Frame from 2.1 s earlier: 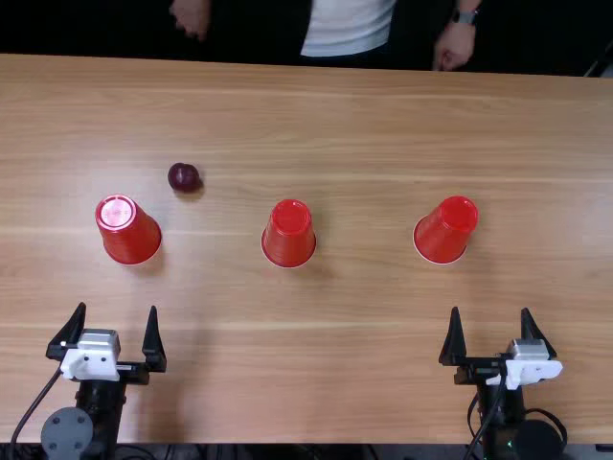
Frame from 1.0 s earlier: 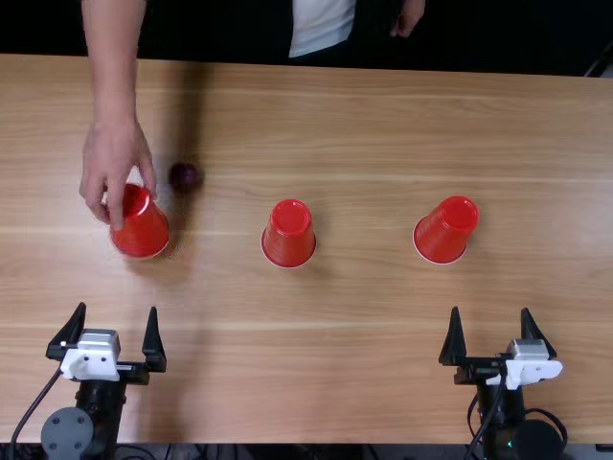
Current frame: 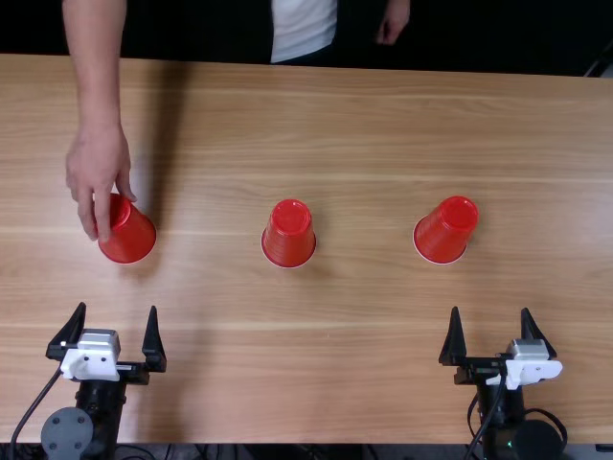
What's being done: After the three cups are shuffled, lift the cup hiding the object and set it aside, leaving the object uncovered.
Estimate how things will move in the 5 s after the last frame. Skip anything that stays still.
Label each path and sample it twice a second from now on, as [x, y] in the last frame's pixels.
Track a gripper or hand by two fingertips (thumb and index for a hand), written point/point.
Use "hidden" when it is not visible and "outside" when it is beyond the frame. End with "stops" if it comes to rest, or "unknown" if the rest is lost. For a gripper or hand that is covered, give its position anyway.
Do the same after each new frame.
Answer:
red plastic cup: [125, 229] [125, 228] [125, 226] [125, 226] [125, 226] [126, 228] [147, 254] [205, 243] [264, 232] [287, 227] [287, 227]
red plastic cup: [288, 234] [302, 253] [315, 272] [441, 248] [435, 228] stops
red plastic cup: [445, 230] [430, 220] [415, 210] [301, 218] [290, 239] [289, 238] [270, 220] [213, 222] [156, 224] [133, 224] [133, 224]
hand on the left: [133, 200]/[104, 240] [227, 219]/[210, 251] [322, 237]/[315, 263] [461, 205]/[460, 231] [374, 128]/[372, 149] [149, 123]/[133, 158] [142, 213]/[138, 237] [200, 188]/[203, 210] [258, 163]/[267, 184] [265, 128]/[272, 143] [237, 86]/[236, 93]
hand on the right: [378, 41]/[388, 43] [393, 97]/[405, 114] [407, 153]/[421, 184] [308, 152]/[300, 188] [310, 136]/[306, 153] [320, 129]/[319, 162] [278, 172]/[269, 198] [217, 158]/[208, 180] [156, 143]/[146, 162] [194, 120]/[187, 135] [296, 91]/[295, 100]

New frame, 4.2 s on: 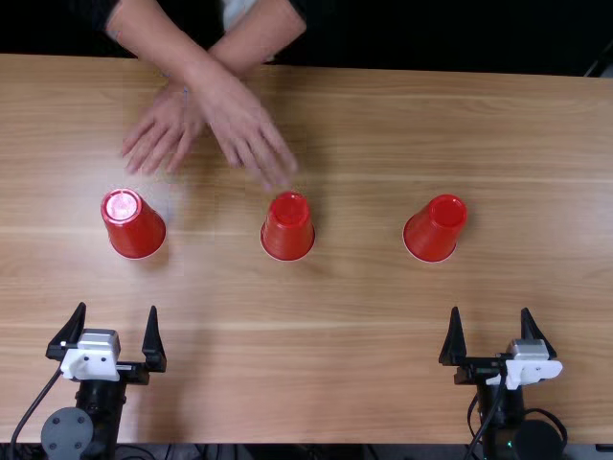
hand on the left: [282, 153]/[293, 173] [254, 112]/[257, 123] [225, 70]/[222, 74] [200, 31]/[189, 27] [204, 36]/[194, 31] [208, 41]/[199, 35] [212, 39]/[202, 34] [213, 38]/[203, 33] [212, 45]/[202, 40] stops
hand on the right: [132, 137]/[122, 155] [235, 108]/[230, 121] [337, 79]/[338, 87] [433, 52]/[440, 55] [428, 56]/[438, 58] [423, 59]/[437, 61] [425, 59]/[439, 65] [426, 59]/[433, 68] [424, 53]/[433, 62] [418, 56]/[423, 64] [418, 57]/[422, 64]
robot's left gripper: [88, 303]/[154, 307] [88, 303]/[154, 307] [86, 302]/[154, 306] [57, 293]/[135, 297] [28, 289]/[112, 289] [29, 298]/[110, 296] [34, 297]/[114, 295] [35, 294]/[114, 292] [36, 293]/[115, 290] [42, 297]/[119, 295] [50, 286]/[126, 286]
robot's right gripper: [456, 306]/[523, 307] [456, 306]/[523, 307] [458, 306]/[525, 306] [493, 292]/[572, 297] [499, 283]/[579, 286] [478, 282]/[554, 280] [436, 256]/[507, 244] [365, 220]/[428, 196] [304, 217]/[361, 186] [273, 207]/[325, 177] [269, 215]/[318, 185]

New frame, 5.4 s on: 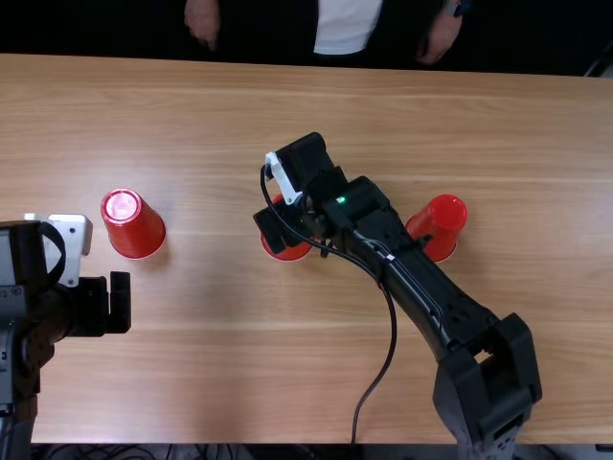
red plastic cup: [287, 227] [287, 227] [288, 225] [305, 222] [339, 263] [347, 285] [341, 281] stops
hand on the left: [214, 49]/[204, 43] [214, 50]/[205, 44] [215, 51]/[206, 45] [216, 51]/[207, 46] [215, 52]/[205, 46] [214, 54]/[204, 47] [218, 55]/[208, 49] [228, 55]/[218, 49] [240, 50]/[230, 45] [255, 31]/[245, 31] [243, 29]/[232, 30]
hand on the right: [420, 56]/[423, 63] [419, 59]/[424, 65] [420, 59]/[426, 65] [421, 58]/[427, 63] [421, 57]/[427, 63] [421, 58]/[427, 64] [426, 59]/[432, 65] [436, 59]/[441, 65] [447, 58]/[452, 64] [466, 58]/[470, 65] [450, 59]/[454, 67]
robot's left gripper: [50, 286]/[126, 285] [53, 291]/[128, 291] [53, 291]/[128, 291] [53, 291]/[128, 291] [53, 295]/[128, 294] [50, 297]/[126, 296] [49, 297]/[125, 297] [50, 297]/[126, 297] [54, 290]/[129, 290] [56, 290]/[129, 284] [58, 312]/[130, 307]
robot's right gripper: [262, 224]/[309, 194] [262, 226]/[306, 199] [270, 221]/[299, 203] [285, 208]/[320, 189] [334, 263]/[369, 247] [330, 272]/[362, 256] [324, 279]/[367, 258] [362, 239]/[421, 222] [451, 251]/[520, 251] [472, 302]/[543, 307] [478, 335]/[549, 341]

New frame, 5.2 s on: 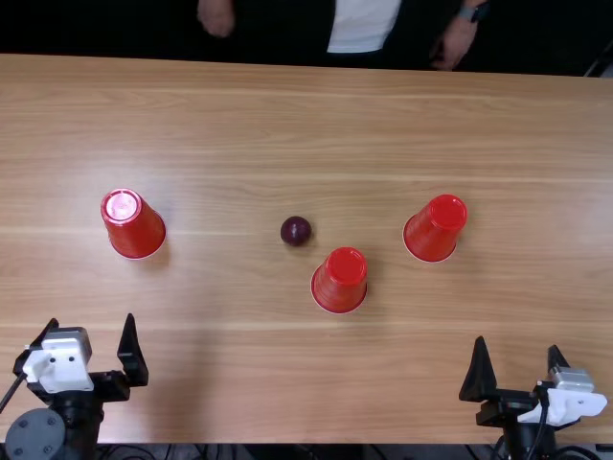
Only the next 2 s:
hand on the left: [228, 34]/[217, 34] [188, 45]/[180, 51] [189, 44]/[180, 50] [210, 43]/[201, 48] [224, 45]/[214, 50]
hand on the right: [432, 59]/[437, 68] [396, 53]/[395, 64] [398, 48]/[399, 57] [426, 51]/[434, 61] [433, 63]/[443, 68]
robot's left gripper: [60, 318]/[131, 314] [62, 302]/[133, 300] [74, 305]/[140, 303] stops
robot's right gripper: [480, 336]/[551, 343] [502, 310]/[575, 322] [478, 300]/[547, 307] [457, 305]/[523, 307] [457, 305]/[523, 307]

